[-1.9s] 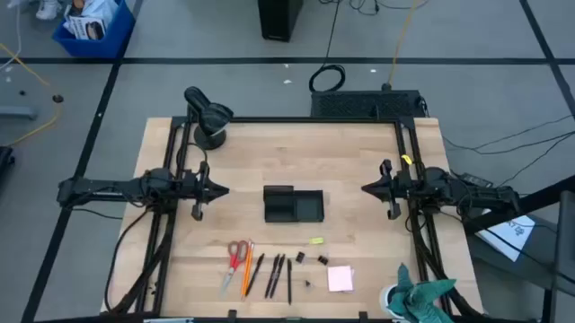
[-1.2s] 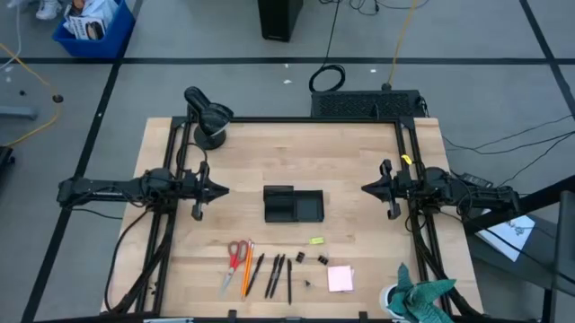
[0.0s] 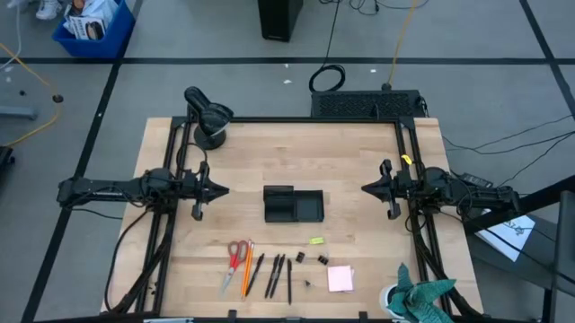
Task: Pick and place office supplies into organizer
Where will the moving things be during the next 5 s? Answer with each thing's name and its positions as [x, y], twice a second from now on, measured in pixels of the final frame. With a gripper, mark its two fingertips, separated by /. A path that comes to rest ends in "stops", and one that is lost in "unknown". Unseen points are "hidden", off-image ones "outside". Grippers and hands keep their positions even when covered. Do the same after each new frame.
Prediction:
robot's left gripper: [230, 190]/[229, 192] [230, 190]/[229, 192] [230, 190]/[229, 192] [230, 190]/[229, 192] [230, 190]/[229, 192] [229, 189]/[229, 192] [226, 184]/[225, 186] [225, 178]/[226, 180] stops
robot's right gripper: [361, 189]/[361, 189] [361, 189]/[361, 189] [361, 189]/[361, 189] [361, 189]/[361, 189] [361, 189]/[361, 189] [361, 189]/[361, 189] [362, 189]/[362, 189] [354, 182]/[355, 173] [336, 212]/[335, 198] [323, 247]/[324, 234] [324, 258]/[326, 247]

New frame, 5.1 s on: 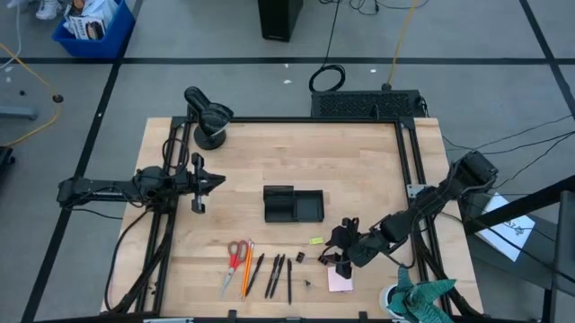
black binder clip: [323, 260] [323, 260] [323, 260] [323, 260] [321, 259] [317, 258] [309, 249] [293, 231] [283, 217] [281, 212] [282, 212]
robot's right gripper: [324, 258]/[326, 247] [325, 264]/[327, 253] [320, 264]/[323, 254] [326, 266]/[328, 258] [323, 262]/[325, 256] [322, 258]/[322, 257] [308, 250]/[308, 250] [285, 227]/[285, 227] [280, 216]/[280, 216] stops

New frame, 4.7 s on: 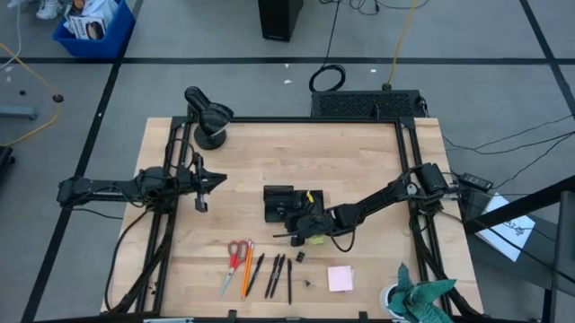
black binder clip: [300, 257] [300, 257] [300, 257] [300, 257] [300, 257] [300, 257] [300, 257] [300, 257] [300, 257] [296, 254] [289, 228]
robot's right gripper: [281, 212]/[281, 212] [282, 213]/[282, 213] [282, 215]/[282, 214] [282, 220]/[282, 216] [297, 252]/[294, 244] [306, 264]/[301, 255] [305, 264]/[301, 255] [302, 262]/[299, 255] [303, 260]/[302, 258] [298, 254]/[298, 254] [292, 225]/[292, 225]

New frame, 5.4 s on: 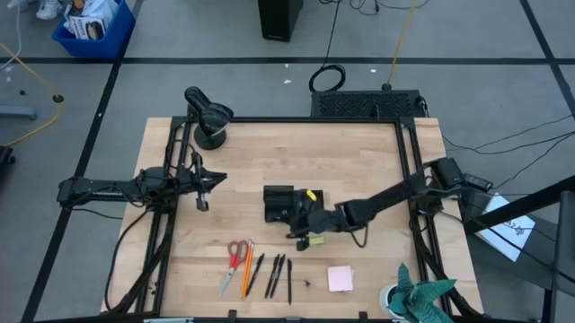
robot's right gripper: [278, 218]/[278, 218] [279, 211]/[279, 211] [278, 210]/[278, 209] [277, 212]/[278, 207] [294, 248]/[293, 242] [315, 292]/[314, 282] [317, 293]/[316, 281] [315, 289]/[315, 278] [313, 288]/[313, 277] [312, 289]/[312, 278] [312, 285]/[311, 281]

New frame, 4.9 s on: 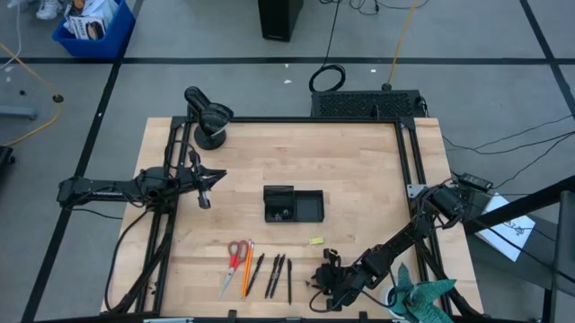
small binder clip: [307, 284] [304, 274] [294, 244] [283, 214] [282, 212] stops
robot's right gripper: [312, 286]/[312, 280] [310, 278]/[310, 278] [290, 239]/[290, 239] [279, 210]/[279, 210] [282, 207]/[282, 207] [282, 208]/[282, 208] [282, 209]/[282, 205] [300, 245]/[298, 236] [315, 247]/[313, 236] stops

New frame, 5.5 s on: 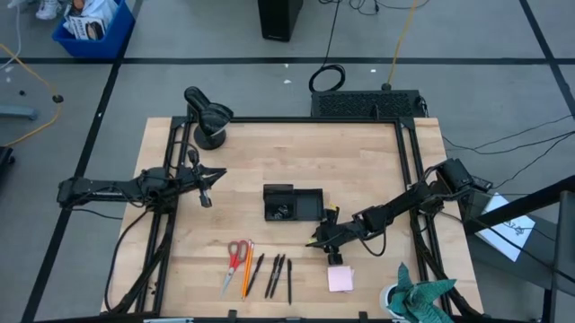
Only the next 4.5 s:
yellow-green eraser: [315, 240] [307, 244] [300, 248] [292, 240] [285, 223] [278, 207] stops
robot's right gripper: [316, 248]/[315, 240] [311, 249]/[311, 245] [298, 253]/[297, 249] [279, 238]/[279, 234] [271, 219]/[271, 215] [274, 210]/[274, 206] [276, 208]/[276, 204] [276, 209]/[276, 203] [275, 217]/[274, 209] [283, 214]/[283, 210]

